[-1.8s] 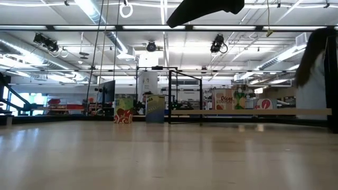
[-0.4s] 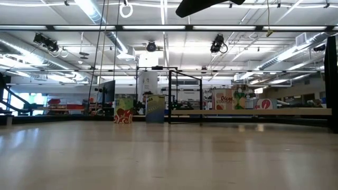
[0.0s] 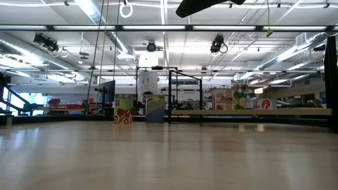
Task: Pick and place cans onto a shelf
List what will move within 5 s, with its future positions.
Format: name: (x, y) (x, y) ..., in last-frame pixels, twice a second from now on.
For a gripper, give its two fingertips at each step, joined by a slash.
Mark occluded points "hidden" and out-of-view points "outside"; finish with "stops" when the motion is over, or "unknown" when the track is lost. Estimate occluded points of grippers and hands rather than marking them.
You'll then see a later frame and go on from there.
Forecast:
yellow pineapple rings can: hidden hidden hidden (62, 90) (106, 118) (121, 129) (123, 130) (181, 131) (196, 131) stops
robot's left gripper: outside outside outside (35, 100)/outside (135, 124)/(94, 129) (135, 113)/(87, 114) (79, 130)/(43, 139) (158, 105)/(158, 106) (97, 73)/(96, 72) (81, 78)/(81, 76) (87, 79)/(88, 78)
robot's right gripper: outside/(180, 16) outside/(179, 16) outside/(182, 19) outside/(233, 12) outside/(255, 41) (275, 35)/(222, 56) (245, 53)/(210, 65) (249, 53)/(208, 65) (232, 67)/(172, 73) (226, 100)/(162, 103) (231, 128)/(160, 120)

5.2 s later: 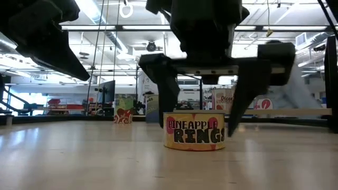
yellow pineapple rings can: (194, 131) (200, 105) (243, 78) (255, 90) (256, 102) stops
robot's left gripper: (87, 79)/(89, 78) (88, 79)/(89, 79) (90, 80)/(90, 80) (94, 76)/(95, 77) (96, 77)/(97, 77) (95, 78)/(96, 78) (96, 76)/(97, 77) (95, 81)/(96, 80) (80, 84)/(79, 80) (82, 82)/(81, 78) (83, 81)/(82, 78)
robot's right gripper: (230, 136)/(163, 128) (224, 106)/(179, 104) (266, 78)/(242, 81) (264, 93)/(248, 93) (267, 102)/(249, 102) (269, 104)/(250, 103) (250, 59)/(234, 64) outside outside outside outside

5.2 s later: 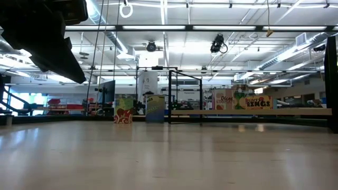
white mixed fruit can: hidden hidden (275, 40) (274, 49) (274, 58) (274, 65) (276, 69) (278, 73) (288, 82) (299, 92) (303, 92)
robot's left gripper: (83, 81)/(82, 77) (84, 81)/(82, 77) (86, 78)/(85, 73) (86, 77)/(85, 73) (86, 77)/(85, 73) (87, 76)/(86, 71) (93, 75)/(93, 70) (96, 70)/(96, 64) stops
robot's right gripper: outside (325, 7)/(302, 27) (269, 28)/(273, 37) (259, 40)/(268, 46) (261, 49)/(271, 53) (270, 59)/(281, 63) (273, 65)/(284, 68) (270, 66)/(282, 69) (276, 72)/(290, 75) (287, 86)/(304, 87) (288, 80)/(308, 82)

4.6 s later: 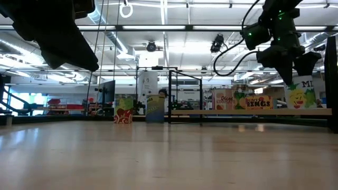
robot's left gripper: (96, 69)/(96, 63) (97, 69)/(96, 63) (106, 58)/(106, 51) (112, 48)/(112, 39) (118, 23)/(120, 18) (132, 56)/(138, 52) (135, 76)/(142, 73) (125, 89)/(130, 87) (125, 97)/(128, 97) (126, 101)/(129, 102) (126, 102)/(128, 103)
robot's right gripper: (288, 86)/(306, 87) (287, 78)/(307, 81) (264, 17)/(273, 32) outside outside outside outside outside/(227, 8) outside/(228, 10) (232, 2)/(228, 13) (218, 32)/(217, 38)

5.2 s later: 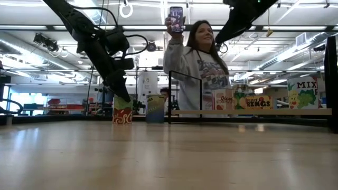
green and red can: (123, 110) (123, 110) (118, 110) (118, 110) (118, 110) (119, 110) (126, 105) (159, 81) (178, 94) (197, 106) (200, 108)
robot's left gripper: (126, 102)/(128, 103) (127, 102)/(128, 102) (129, 90)/(128, 89) (137, 74)/(135, 72) (113, 83)/(115, 82) (118, 94)/(118, 95) (120, 106)/(121, 109) (159, 83)/(157, 79) (198, 94)/(194, 94) (196, 97)/(192, 95) (150, 85)/(143, 81)
robot's right gripper: (215, 40)/(216, 44) (214, 43)/(214, 46) (216, 29)/(214, 36) (225, 13)/(217, 27) (221, 27)/(214, 38) (217, 31)/(212, 42) (217, 31)/(212, 42) (218, 25)/(209, 38) (231, 40)/(212, 52) (220, 72)/(201, 79) (203, 88)/(185, 92)

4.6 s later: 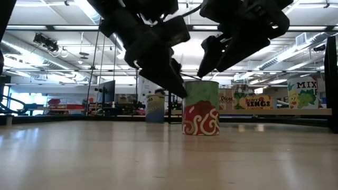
green and red can: (201, 108) (200, 107) (207, 97) (253, 70) (292, 75) (301, 88) stops
robot's left gripper: (192, 97)/(187, 97) (141, 85)/(136, 82) (128, 78)/(133, 73) (125, 66)/(132, 60) (125, 67)/(132, 59) (125, 66)/(132, 59) (125, 66)/(132, 59) (125, 66)/(132, 59) (128, 69)/(134, 63) (143, 67)/(148, 62) (152, 91)/(154, 88)
robot's right gripper: (218, 71)/(199, 78) (203, 91)/(186, 94) (201, 87)/(190, 91) (265, 41)/(259, 50) (281, 69)/(287, 69) (288, 83)/(297, 82) (289, 80)/(298, 81) (263, 48)/(271, 53) (188, 16)/(196, 23) (181, 26)/(188, 31) (190, 32)/(197, 37)

